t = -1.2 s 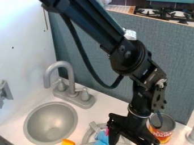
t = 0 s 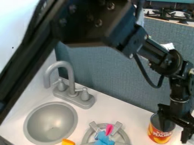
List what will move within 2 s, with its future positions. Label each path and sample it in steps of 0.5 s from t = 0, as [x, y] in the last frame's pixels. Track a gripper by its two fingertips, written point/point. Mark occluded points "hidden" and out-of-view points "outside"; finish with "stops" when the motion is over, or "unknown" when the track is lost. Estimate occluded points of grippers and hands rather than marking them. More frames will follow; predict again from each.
orange can of peaches: [161, 128] [159, 128] [156, 128] [149, 126] [139, 121]
black robot gripper: [163, 130]/[184, 142] [157, 128]/[176, 142] [152, 125]/[168, 141] [142, 120]/[157, 136] [129, 113]/[144, 129]

